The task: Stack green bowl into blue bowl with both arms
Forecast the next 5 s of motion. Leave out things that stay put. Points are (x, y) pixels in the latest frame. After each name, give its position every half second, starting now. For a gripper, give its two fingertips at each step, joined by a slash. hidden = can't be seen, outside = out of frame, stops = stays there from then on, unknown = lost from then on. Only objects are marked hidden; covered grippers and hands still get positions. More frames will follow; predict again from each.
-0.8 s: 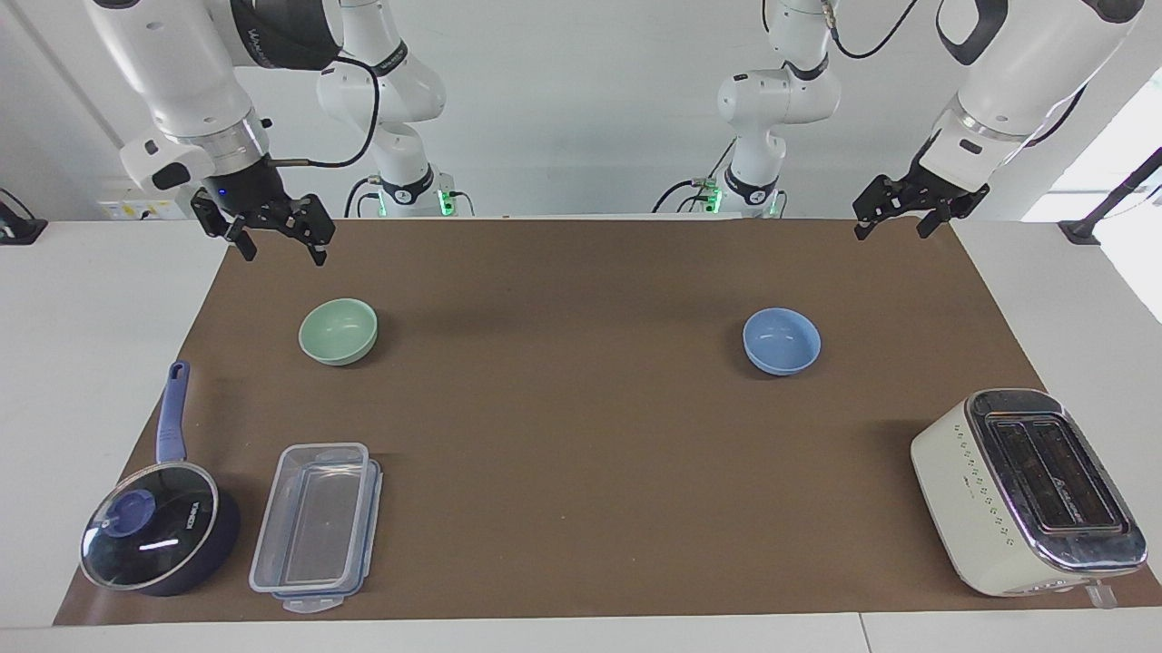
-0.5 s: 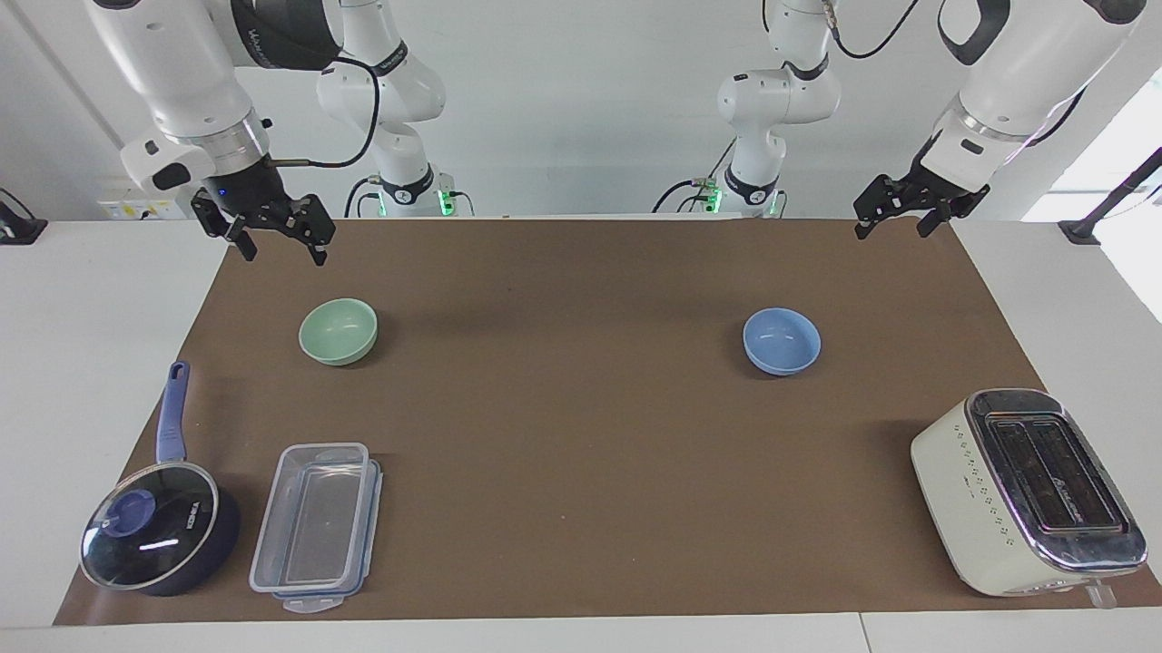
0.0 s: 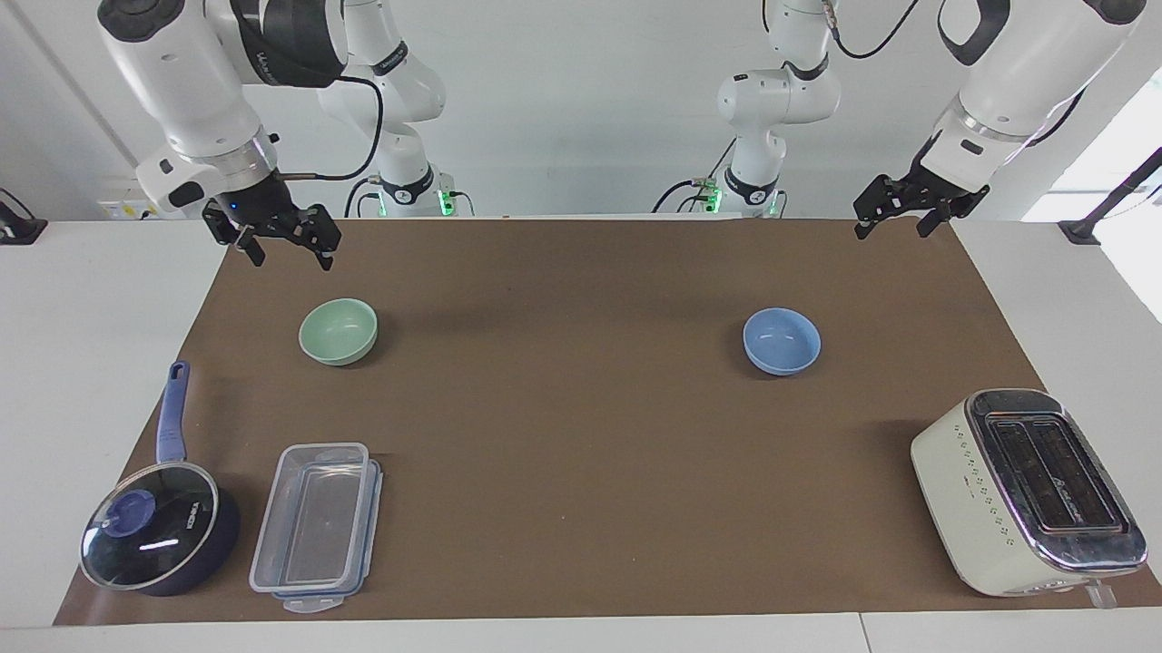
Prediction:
green bowl: (338, 332) (338, 332) (338, 332) (338, 332) (338, 332) (335, 324) (324, 315) (329, 310) (399, 306) (497, 308) (562, 316)
blue bowl: (781, 341) (781, 341) (781, 341) (781, 341) (781, 341) (739, 337) (631, 325) (579, 330) stops
robot's left gripper: (864, 234)/(922, 231) (859, 255)/(916, 252) (812, 330)/(860, 329) (794, 342)/(839, 341) (793, 343)/(815, 344) (798, 344)/(800, 344) (643, 321)/(645, 322) (609, 339)/(611, 339) (599, 339)/(616, 340) (677, 317)/(728, 319) (828, 306)/(883, 306)
robot's right gripper: (262, 260)/(325, 265) (256, 280)/(310, 287) (262, 294)/(313, 296) (271, 316)/(318, 317) (290, 325)/(315, 325) (303, 324)/(306, 324) (280, 310)/(283, 310) (278, 302)/(281, 303) (370, 303)/(372, 303) (483, 300)/(486, 301) (534, 316)/(536, 316)

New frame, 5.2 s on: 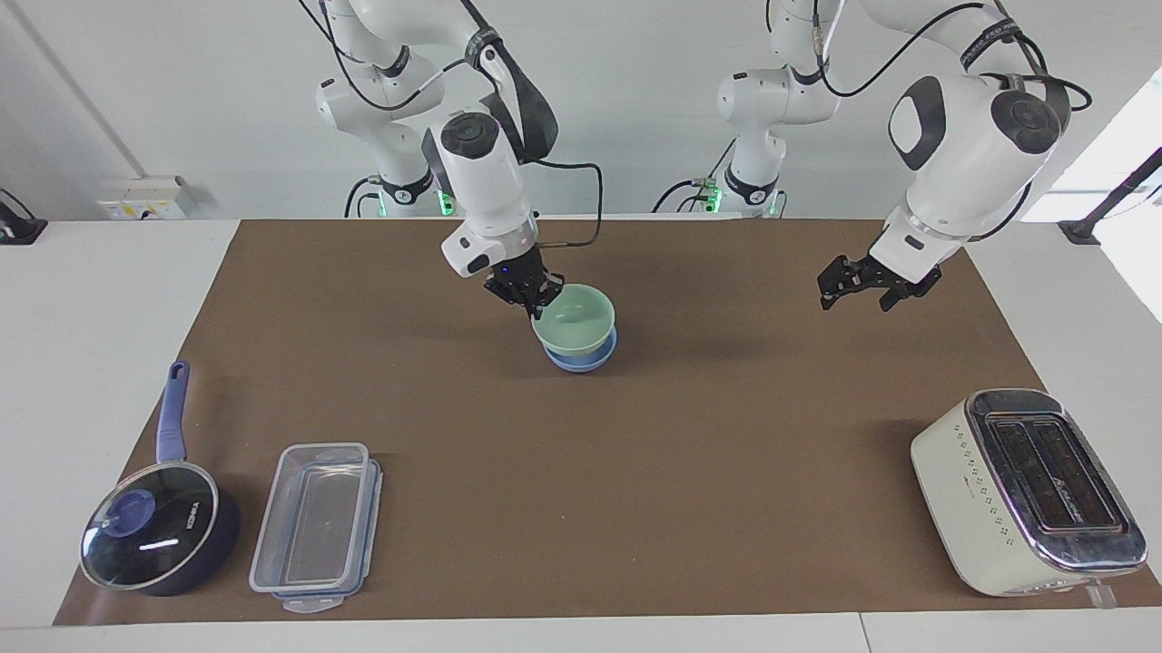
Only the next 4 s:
robot's left gripper: (847, 281)/(905, 281) (862, 239)/(923, 238) stops
robot's right gripper: (536, 320)/(539, 320) (544, 321)/(547, 322) (542, 325)/(544, 325) (529, 321)/(548, 322) (414, 304)/(466, 305) (321, 304)/(376, 311) (282, 286)/(337, 296) (264, 265)/(324, 276) (271, 258)/(333, 267)

